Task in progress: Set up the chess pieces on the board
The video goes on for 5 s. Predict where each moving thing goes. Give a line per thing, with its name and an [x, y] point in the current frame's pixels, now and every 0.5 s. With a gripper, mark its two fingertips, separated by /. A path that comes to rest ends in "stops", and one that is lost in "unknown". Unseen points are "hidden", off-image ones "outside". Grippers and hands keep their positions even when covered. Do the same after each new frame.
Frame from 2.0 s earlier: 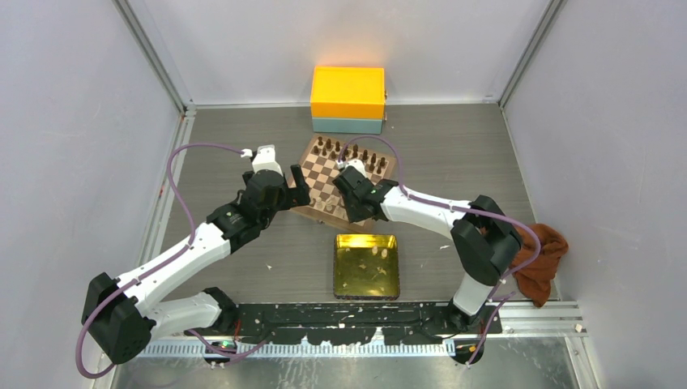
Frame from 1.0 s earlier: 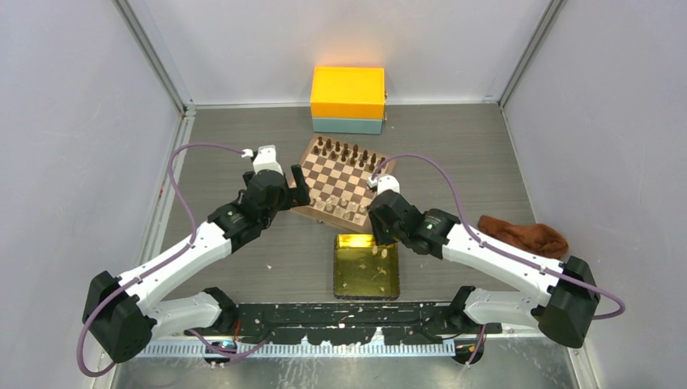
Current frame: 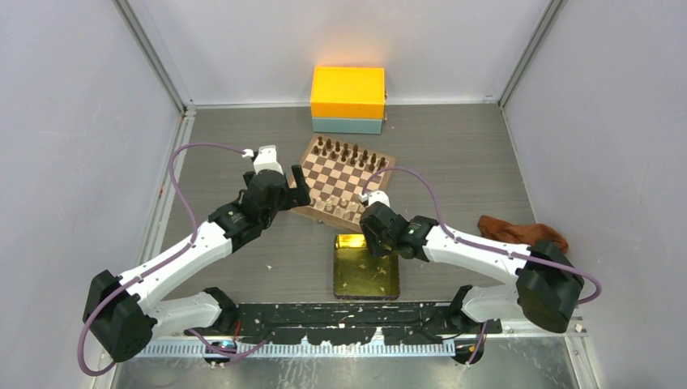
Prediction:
light wooden chess pawn: hidden hidden hidden hidden [375, 250] hidden hidden hidden hidden [307, 188] [306, 189]
robot's right gripper: [370, 248]/[380, 243] [368, 248]/[378, 244] [371, 247]/[378, 245] [373, 247]/[377, 246] [374, 243]/[378, 242] [363, 216]/[367, 215] [342, 182]/[346, 181] [327, 180]/[330, 178] [317, 188]/[320, 187] stops

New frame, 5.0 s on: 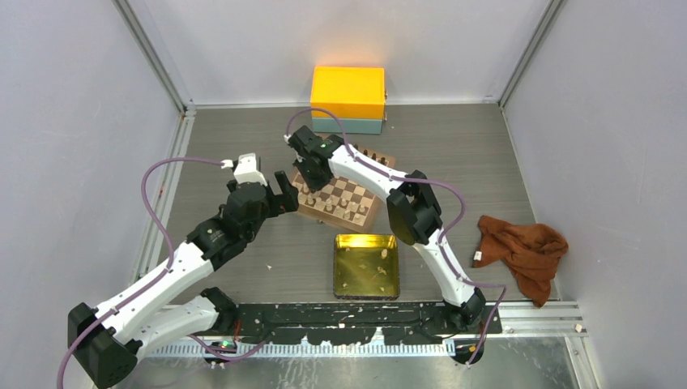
robot's right gripper: [313, 192]/[316, 190] [313, 192]/[316, 190] [312, 192]/[316, 190] [312, 193]/[315, 191] [311, 193]/[315, 191] [312, 192]/[316, 190] [311, 193]/[318, 189] [310, 192]/[317, 188] [309, 190]/[316, 186] [315, 182]/[322, 177] [350, 204]/[358, 199]

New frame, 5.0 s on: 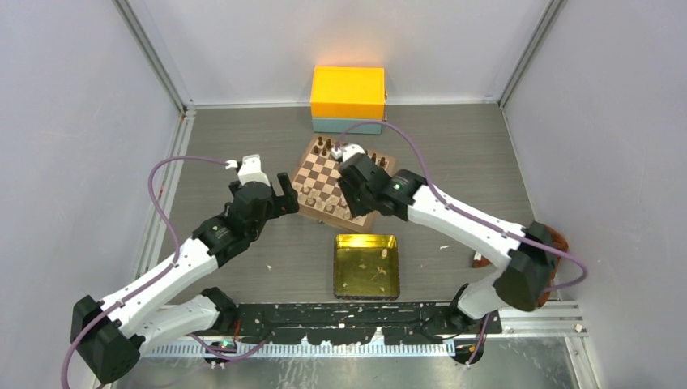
robot's right gripper: [352, 206]/[360, 202] [382, 242]/[391, 240] [378, 246]/[387, 245] [379, 247]/[388, 247] [380, 248]/[388, 248] [382, 250]/[389, 250] [384, 251]/[387, 251] [377, 239]/[380, 239] [360, 200]/[363, 199] [337, 179]/[340, 178] [327, 184]/[330, 182]

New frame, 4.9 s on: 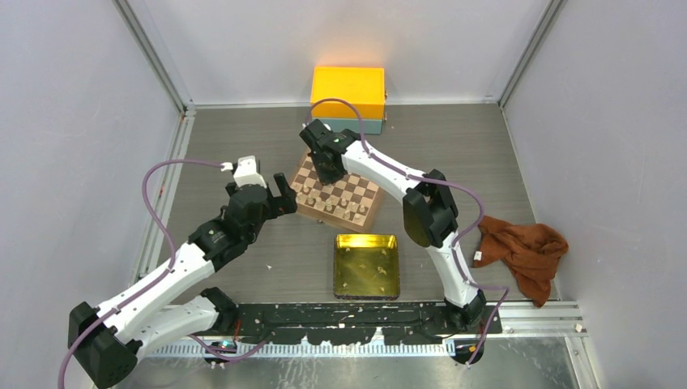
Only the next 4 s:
robot's left gripper: [262, 196]/[294, 191] [262, 197]/[293, 191] [261, 197]/[292, 191] [260, 197]/[292, 192] [261, 197]/[292, 192] [260, 199]/[291, 194] [255, 199]/[287, 194] [257, 189]/[291, 184] [237, 177]/[268, 166]
robot's right gripper: [327, 184]/[330, 183] [323, 192]/[326, 190] [323, 194]/[326, 192] [322, 194]/[326, 192] [322, 194]/[326, 192] [321, 195]/[327, 192] [319, 188]/[326, 185] [374, 161]/[388, 159] [420, 163]/[451, 168]

